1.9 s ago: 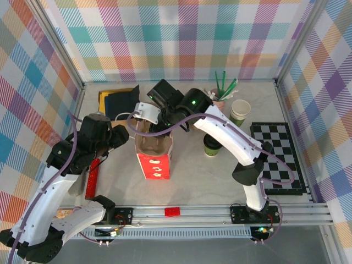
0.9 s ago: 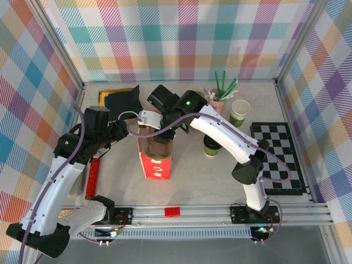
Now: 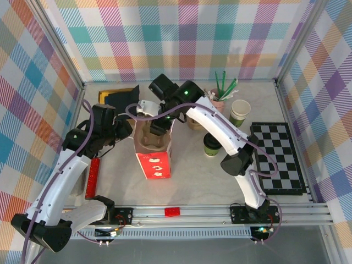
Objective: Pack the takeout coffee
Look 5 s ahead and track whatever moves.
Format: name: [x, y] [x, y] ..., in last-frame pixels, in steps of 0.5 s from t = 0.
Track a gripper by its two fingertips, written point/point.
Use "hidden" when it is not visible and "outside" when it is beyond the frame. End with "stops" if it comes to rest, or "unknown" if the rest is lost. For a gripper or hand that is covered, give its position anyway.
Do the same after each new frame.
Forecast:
red paper bag: [154, 144] [158, 141] [158, 143] [159, 145] stops
brown pulp cup carrier: [153, 131] [156, 129] [158, 136] [159, 140] [160, 143] [161, 146] [162, 149] [162, 151] stops
robot's left gripper: [119, 132]/[127, 128] [120, 131]/[128, 127] [121, 131]/[129, 127] [125, 130]/[128, 128] stops
robot's right gripper: [154, 131]/[156, 123] [156, 130]/[158, 123] [158, 139]/[159, 132] [162, 141]/[162, 134] [163, 143]/[164, 137] [162, 145]/[162, 139] [164, 149]/[164, 143] [164, 150]/[164, 143] [164, 154]/[164, 140] [164, 156]/[164, 137] [162, 155]/[162, 134]

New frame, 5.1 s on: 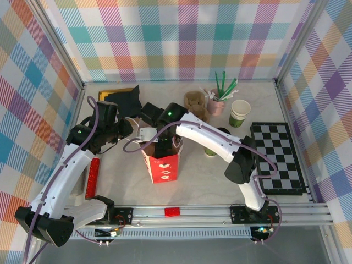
red paper bag: [160, 146] [158, 147] [156, 147] [153, 146] [142, 144] [143, 144] [143, 144] [143, 144] [144, 144] [143, 144] [147, 143]
brown pulp cup carrier: [162, 153] [160, 154] [157, 155] [155, 154] [148, 155] [148, 155] [148, 155] [148, 155] [148, 155] [148, 155] [153, 154]
robot's left gripper: [126, 129]/[129, 128] [126, 128]/[128, 127] [123, 128]/[129, 125] [117, 130]/[131, 123] [115, 129]/[131, 122] [112, 128]/[128, 121] [108, 128]/[126, 122] [103, 126]/[122, 121] [108, 123]/[117, 122] [111, 124]/[117, 123] [117, 124]/[117, 124]
robot's right gripper: [163, 155]/[162, 134] [163, 150]/[163, 128] [164, 149]/[164, 126] [162, 148]/[163, 124] [160, 144]/[165, 119] [161, 138]/[171, 114] [165, 116]/[184, 103] [156, 127]/[171, 121] [162, 128]/[165, 127] [156, 131]/[163, 125] [161, 126]/[162, 126]

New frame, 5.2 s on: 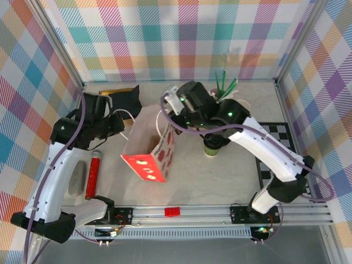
red paper bag: [150, 143] [157, 140] [158, 139] [163, 137] [164, 132] [157, 136] [153, 147] [151, 151] [152, 144] [152, 138] [153, 135]
brown pulp cup carrier: [157, 154] [156, 153] [158, 150] [168, 149] [168, 141] [160, 141] [158, 149] [157, 153] [157, 151] [157, 149] [157, 146]
robot's left gripper: [120, 124]/[120, 124] [137, 123]/[137, 122] [136, 127]/[136, 127] [139, 118]/[139, 118] [135, 114]/[135, 114] [124, 138]/[125, 138] [119, 152]/[119, 152] [117, 162]/[117, 162] [115, 167]/[116, 167] [114, 159]/[123, 154] [117, 134]/[132, 129]
robot's right gripper: [170, 115]/[170, 114] [185, 116]/[185, 116] [187, 121]/[187, 121] [181, 109]/[181, 109] [179, 100]/[179, 100] [179, 126]/[179, 126] [177, 144]/[177, 144] [175, 162]/[175, 162] [176, 165]/[176, 165] [175, 153]/[181, 145] [171, 130]/[186, 111]

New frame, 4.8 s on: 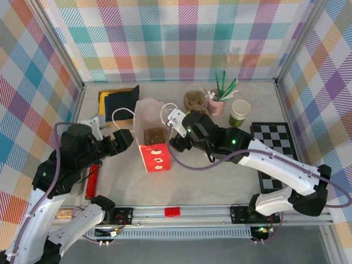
red paper bag: [153, 135] [153, 135] [152, 135] [155, 134] [167, 135] [171, 137] stops
brown pulp cup carrier: [157, 146] [157, 146] [157, 146] [158, 146] [167, 147] [171, 149] stops
robot's left gripper: [117, 139]/[132, 133] [112, 137]/[129, 131] [125, 135]/[133, 132] [137, 131]/[138, 131] [152, 133]/[152, 133] [154, 135]/[155, 135] [141, 137]/[158, 132] [125, 132]/[147, 128] [103, 139]/[126, 135] [100, 142]/[123, 138] [98, 143]/[121, 139]
robot's right gripper: [171, 136]/[184, 118] [172, 134]/[191, 117] [192, 137]/[214, 130] [207, 139]/[229, 133] [217, 138]/[240, 133] [221, 139]/[244, 134] [214, 142]/[233, 131] [211, 145]/[223, 128] [209, 144]/[216, 126] [208, 144]/[215, 127] [208, 146]/[214, 129]

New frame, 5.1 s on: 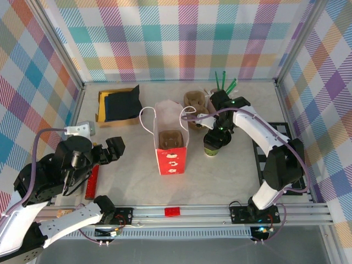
green cup with black lid: [212, 145] [212, 145] [212, 145] [212, 145] [212, 145] [212, 144] [212, 144] [211, 145] [212, 147] [215, 145] [220, 139]
robot's left gripper: [98, 144]/[121, 139] [97, 144]/[120, 140] [96, 145]/[119, 140] [96, 145]/[119, 141] [95, 145]/[118, 141] [95, 146]/[118, 141] [95, 146]/[118, 141] [95, 145]/[118, 141] [96, 145]/[119, 141] [101, 139]/[124, 135] [116, 123]/[141, 121]
robot's right gripper: [208, 146]/[214, 129] [208, 146]/[214, 130] [209, 147]/[215, 130] [209, 148]/[215, 132] [210, 150]/[215, 134] [208, 151]/[215, 136] [209, 151]/[215, 136] [209, 152]/[215, 138] [206, 152]/[214, 138] [211, 151]/[223, 139] [214, 141]/[231, 132]

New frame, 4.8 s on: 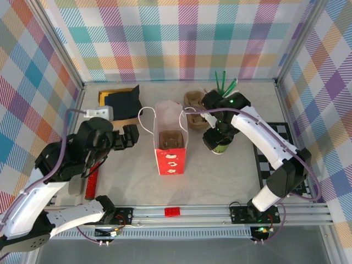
red paper bag: [171, 137] [171, 137] [171, 137] [169, 138] [170, 139] [171, 142] [171, 148] [168, 150] stops
brown pulp cup carrier: [171, 150] [171, 150] [171, 150] [171, 150] [171, 150] [171, 153] [169, 159] stops
green cup with black lid: [219, 142] [222, 135] [208, 129] [193, 133] [184, 136] [179, 135] [176, 136] [173, 138] [168, 143] [166, 146] hidden
robot's left gripper: [109, 130]/[134, 128] [119, 117]/[143, 114] [137, 119]/[152, 119] [145, 129]/[151, 128] [155, 134]/[157, 133] [160, 138]/[160, 138] [164, 144]/[164, 144] [151, 146]/[158, 144] [132, 147]/[149, 143] [131, 141]/[140, 139] [134, 140]/[138, 139]
robot's right gripper: [213, 145]/[228, 135] [215, 137]/[233, 129] [201, 127]/[219, 119] [188, 134]/[205, 124] [177, 138]/[194, 127] [173, 136]/[191, 125] [171, 136]/[188, 125] [168, 138]/[186, 127] [161, 144]/[178, 132] [157, 147]/[174, 135] [154, 149]/[171, 135]

